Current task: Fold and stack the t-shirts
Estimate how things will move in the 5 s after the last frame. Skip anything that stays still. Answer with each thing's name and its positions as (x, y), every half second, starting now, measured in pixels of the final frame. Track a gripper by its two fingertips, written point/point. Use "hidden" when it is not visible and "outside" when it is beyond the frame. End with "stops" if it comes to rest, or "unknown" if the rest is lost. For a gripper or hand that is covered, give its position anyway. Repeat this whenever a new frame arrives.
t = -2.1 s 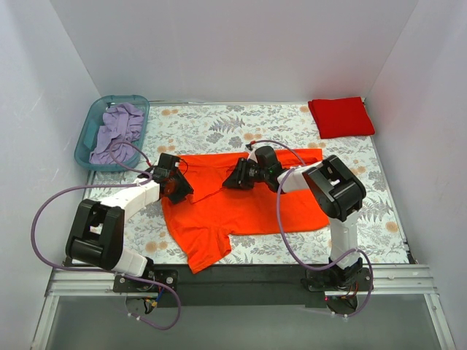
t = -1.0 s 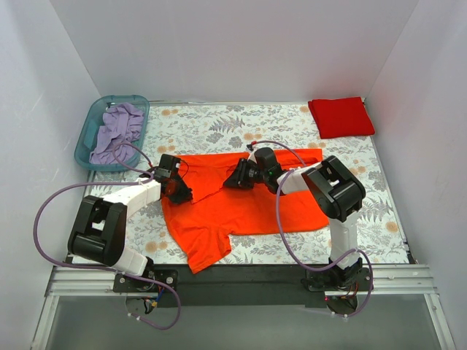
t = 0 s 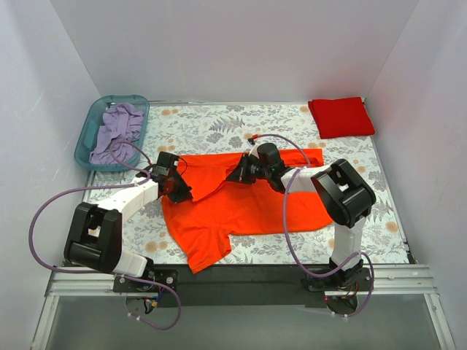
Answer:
robot's left gripper: (191, 197)/(192, 196) (192, 202)/(193, 201) (174, 187)/(185, 176) (167, 165)/(174, 159) (167, 164)/(170, 162) (167, 155)/(182, 146) (193, 180)/(211, 177) (189, 184)/(208, 183) stops
robot's right gripper: (226, 178)/(226, 178) (231, 184)/(231, 184) (240, 175)/(243, 175) (280, 150)/(284, 152) (307, 152)/(311, 154) (321, 141)/(326, 143) (319, 149)/(324, 150) (283, 146)/(288, 145) (276, 158)/(281, 157) (278, 163)/(283, 162) (280, 170)/(286, 169)

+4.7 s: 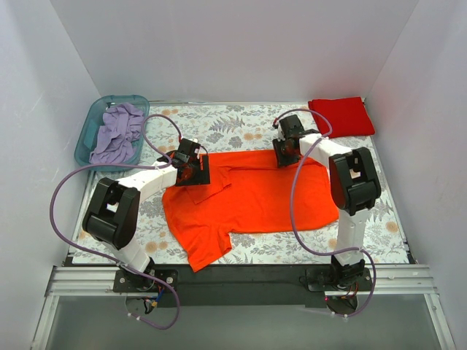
orange t-shirt: (240, 198) (240, 199) (240, 199) (241, 198) (243, 192) (242, 190) (242, 190) (242, 190) (242, 190) (242, 188) (241, 185)
robot's left gripper: (189, 183)/(207, 182) (190, 183)/(209, 181) (225, 155)/(237, 154) (231, 160)/(243, 159) (230, 153)/(243, 152) (226, 155)/(241, 154) (226, 155)/(241, 154) (225, 153)/(243, 152) (203, 148)/(222, 144) (184, 160)/(193, 157) (181, 154)/(197, 148)
robot's right gripper: (279, 166)/(284, 165) (281, 172)/(286, 171) (283, 166)/(288, 165) (307, 154)/(312, 155) (316, 149)/(321, 150) (319, 150)/(323, 151) (318, 161)/(319, 162) (323, 162)/(325, 162) (316, 152)/(320, 153) (311, 151)/(314, 153) (320, 145)/(324, 147)

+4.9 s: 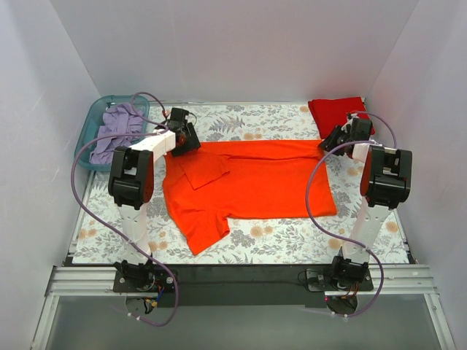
robot's left gripper: (182, 154)/(196, 148) (169, 161)/(185, 154) (164, 203)/(172, 198) (164, 201)/(169, 198) (164, 208)/(168, 206) (164, 209)/(167, 207) (167, 181)/(172, 178) (173, 172)/(175, 171) (169, 169)/(170, 168) (167, 170)/(178, 165) (166, 182)/(178, 176)
robot's right gripper: (320, 145)/(323, 147) (322, 152)/(326, 154) (316, 187)/(319, 188) (316, 191)/(319, 192) (318, 198)/(321, 199) (327, 200)/(331, 202) (327, 201)/(332, 204) (326, 206)/(329, 207) (331, 208)/(333, 209) (331, 208)/(335, 211) (322, 204)/(327, 206)

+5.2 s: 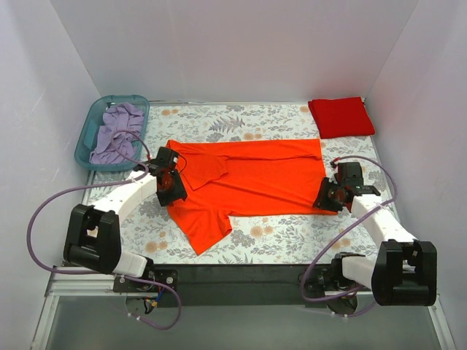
robot's left gripper: (173, 203)/(183, 199) (174, 222)/(181, 219) (169, 230)/(176, 227) (159, 217)/(170, 211) (162, 220)/(171, 214) (164, 223)/(170, 218) (167, 221)/(168, 220) (167, 221)/(169, 220) (167, 221)/(168, 220) (165, 216)/(167, 215) (165, 202)/(167, 201)
robot's right gripper: (314, 205)/(318, 207) (298, 208)/(302, 208) (297, 208)/(301, 208) (307, 207)/(315, 207) (318, 206)/(327, 207) (322, 210)/(331, 212) (328, 212)/(336, 215) (326, 211)/(334, 215) (330, 213)/(333, 215) (334, 210)/(334, 210) (335, 194)/(335, 194)

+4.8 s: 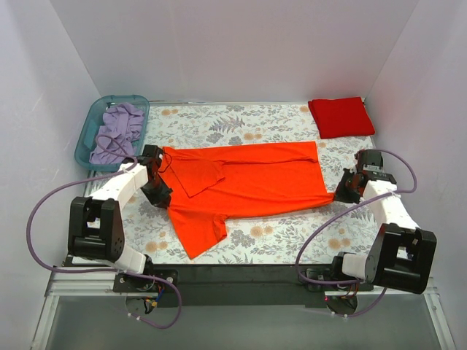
orange t-shirt: (236, 187) (234, 179) (233, 176) stops
robot's left gripper: (166, 207)/(168, 206) (163, 194)/(164, 193) (160, 188)/(162, 187) (160, 189)/(162, 187) (159, 182)/(160, 180) (151, 181)/(164, 173) (151, 197)/(167, 185) (161, 202)/(172, 191) (180, 223)/(190, 216) (182, 228)/(191, 223) (180, 222)/(189, 217)
robot's right gripper: (335, 198)/(335, 198) (332, 188)/(332, 188) (328, 178)/(328, 178) (328, 177)/(328, 177) (327, 174)/(327, 174) (324, 172)/(328, 174) (317, 187)/(327, 193) (311, 186)/(319, 192) (312, 188)/(320, 193) stops

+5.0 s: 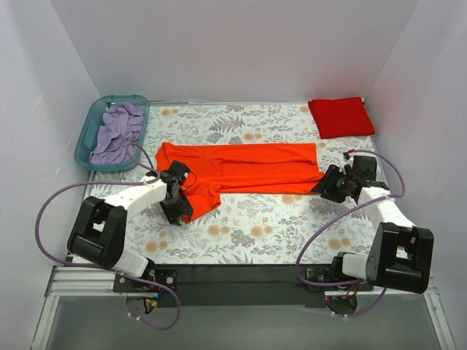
robot's left gripper: (180, 224)/(189, 219) (184, 220)/(185, 220) (188, 178)/(190, 177) (191, 152)/(193, 151) (188, 146)/(189, 146) (183, 146)/(189, 143) (167, 160)/(181, 149) (153, 196)/(166, 182) (157, 195)/(169, 181) (155, 201)/(165, 189) (157, 197)/(163, 190)

